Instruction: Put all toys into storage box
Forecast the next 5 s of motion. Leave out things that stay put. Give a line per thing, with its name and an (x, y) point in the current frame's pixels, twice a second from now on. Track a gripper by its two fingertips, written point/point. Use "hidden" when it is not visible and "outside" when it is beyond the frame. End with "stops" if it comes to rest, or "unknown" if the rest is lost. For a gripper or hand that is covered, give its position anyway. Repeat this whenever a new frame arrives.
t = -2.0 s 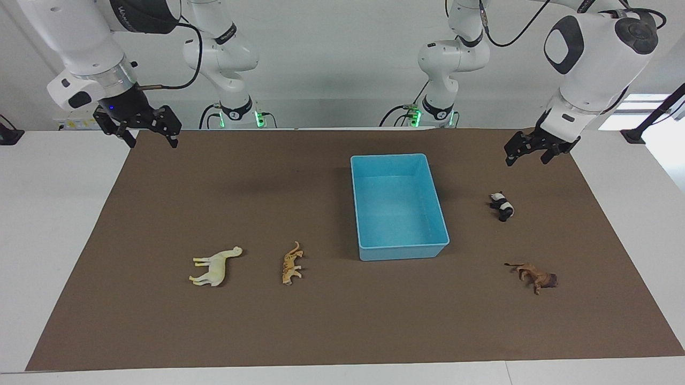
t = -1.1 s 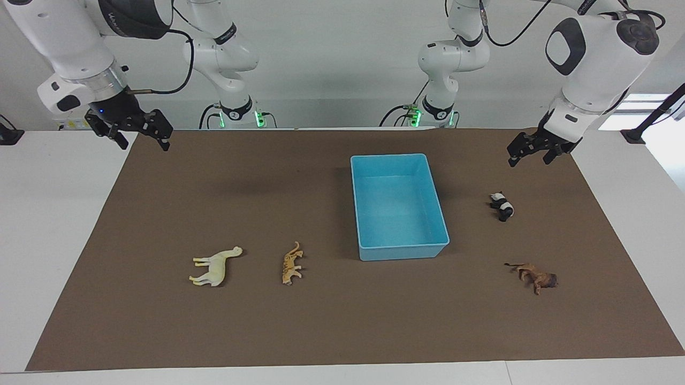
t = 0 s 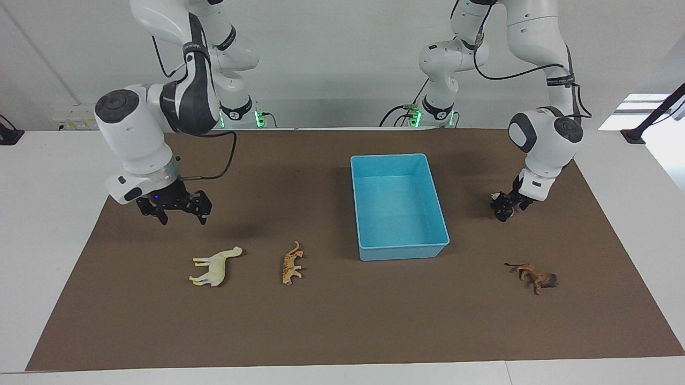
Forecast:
black and white toy panda: (502, 206) (500, 206) (505, 203) (465, 197) (402, 206) (401, 226) (401, 226) (401, 226) (403, 228) stops
cream toy llama: (215, 266) (215, 266) (215, 266) (215, 267) (215, 269) (225, 264) (271, 236) (360, 194) (389, 192) (384, 200) (384, 200)
robot's left gripper: (499, 216)/(522, 209) (499, 220)/(517, 214) (506, 217)/(518, 213) (466, 214)/(478, 206) (406, 217)/(417, 209) (468, 223)/(480, 202) (561, 244)/(557, 220) (552, 273)/(544, 249) (567, 284)/(547, 259) (561, 287)/(542, 262) (558, 289)/(540, 265)
robot's right gripper: (166, 222)/(202, 222) (182, 248)/(217, 245) (193, 270)/(227, 266) (197, 278)/(230, 273) (199, 279)/(230, 275) (211, 277)/(226, 277) (245, 256)/(260, 255) (363, 194)/(378, 194) (384, 199)/(403, 198) (357, 192)/(389, 197) (289, 234)/(323, 237)

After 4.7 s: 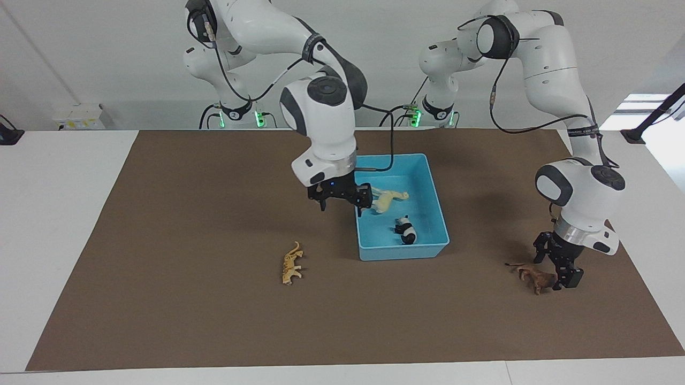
orange toy tiger: (291, 264) (291, 264) (291, 265) (291, 266) (292, 266) (299, 261) (341, 220) (400, 194) (397, 209) stops
brown toy lion: (535, 278) (534, 276) (533, 266) (494, 237) (423, 218) (377, 227) stops
robot's left gripper: (559, 288)/(540, 264) (555, 288)/(541, 269) (549, 280)/(541, 268) (524, 252)/(519, 238) (414, 226)/(418, 214) (433, 219)/(443, 195) (509, 172)/(537, 162) (507, 162)/(539, 157) (505, 156)/(537, 153) stops
robot's right gripper: (325, 209)/(358, 215) (279, 251)/(312, 253) (274, 266)/(305, 268) (277, 273)/(308, 274) (286, 275)/(308, 276) (290, 271)/(308, 272) (335, 223)/(356, 224) (392, 197)/(413, 197) (379, 191)/(411, 194) (267, 209)/(308, 207) (169, 183)/(212, 182)

